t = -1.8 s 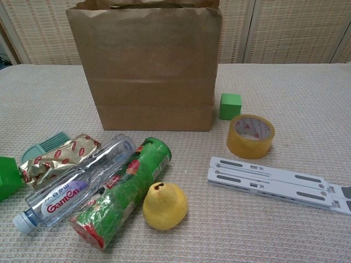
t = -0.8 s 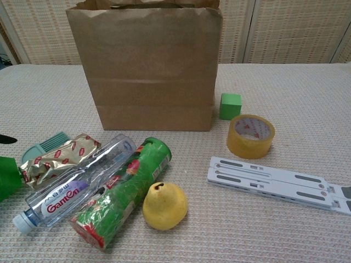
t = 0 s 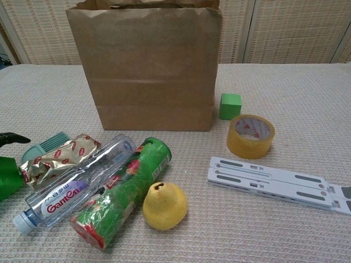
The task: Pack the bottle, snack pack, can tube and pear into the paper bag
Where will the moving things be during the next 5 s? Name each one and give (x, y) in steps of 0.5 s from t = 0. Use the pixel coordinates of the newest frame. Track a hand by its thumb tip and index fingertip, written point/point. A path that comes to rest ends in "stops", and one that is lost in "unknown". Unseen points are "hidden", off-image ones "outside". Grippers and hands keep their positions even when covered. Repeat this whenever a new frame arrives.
green plastic block: (7, 178) (9, 176) (5, 170) (3, 105) hidden hidden hidden hidden hidden hidden hidden
five-fingered robot hand: (0, 195)/(30, 141) (0, 192)/(32, 146) (0, 182)/(16, 152) outside outside outside (140, 1)/(159, 0) outside outside outside (26, 177)/(86, 166)

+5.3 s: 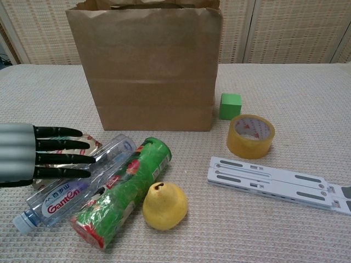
clear plastic water bottle: (77, 184) (81, 186) (84, 186) (77, 191) (45, 137) (20, 78) hidden hidden (163, 1) (163, 1) (155, 1)
five-fingered robot hand: (32, 182)/(90, 174) (36, 196)/(97, 195) (44, 202)/(94, 209) (37, 205)/(84, 216) (13, 155)/(57, 161) (0, 96)/(32, 102) outside outside (168, 8)/(180, 0) (165, 4)/(177, 0) (157, 1)/(170, 0)

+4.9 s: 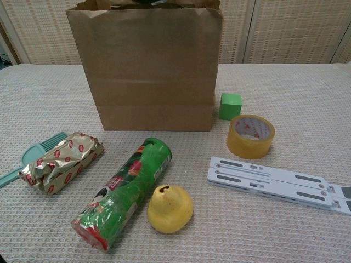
clear plastic water bottle: (156, 1) (152, 4) (177, 5) hidden hidden hidden hidden hidden hidden hidden hidden
gold foil snack pack: (62, 163) (62, 163) (62, 163) (62, 163) (62, 163) (62, 163) (62, 163) (66, 163) (83, 165) stops
five-fingered robot hand: (156, 1)/(170, 0) (159, 1)/(170, 0) (186, 1)/(195, 0) outside outside (0, 68)/(15, 21) (9, 152)/(59, 110) (36, 167)/(82, 133) (59, 172)/(103, 143) (61, 169)/(106, 133) (79, 179)/(120, 151)

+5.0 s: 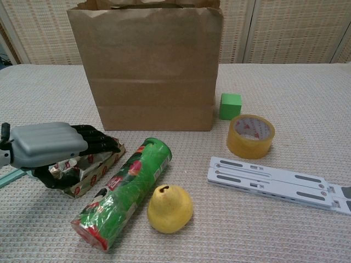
gold foil snack pack: (86, 166) (79, 163) (33, 105) (3, 38) hidden hidden (162, 7) hidden hidden hidden hidden
five-fingered robot hand: (79, 179)/(120, 151) (79, 169)/(107, 157) (35, 105)/(50, 91) (0, 41)/(3, 21) outside outside (163, 2)/(183, 0) (169, 2)/(189, 0) outside (0, 90)/(46, 56) (12, 160)/(69, 138)

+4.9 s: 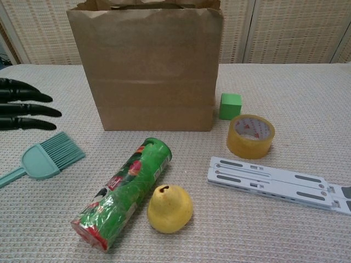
green chip can tube: (122, 194) (122, 194) (123, 193) (120, 192) (111, 193) (98, 191) (77, 178) (38, 123) (23, 3) hidden (132, 1)
five-fingered robot hand: (0, 156)/(56, 128) (62, 176)/(123, 179) (99, 182)/(159, 187) (105, 179)/(159, 182) (96, 181)/(150, 187) (89, 182)/(138, 191) (69, 167)/(114, 176) (26, 118)/(76, 120) outside outside (135, 9)/(151, 0)

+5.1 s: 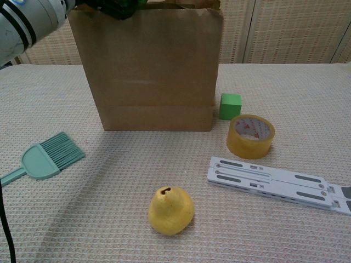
green chip can tube: (132, 1) (146, 3) hidden hidden hidden hidden hidden hidden hidden hidden hidden
five-fingered robot hand: (135, 9)/(151, 0) (144, 20)/(165, 0) outside outside (2, 167)/(63, 110) (35, 200)/(102, 162) (96, 220)/(164, 198) (119, 232)/(187, 215) (137, 241)/(209, 225) (162, 247)/(238, 231) (179, 238)/(251, 224)

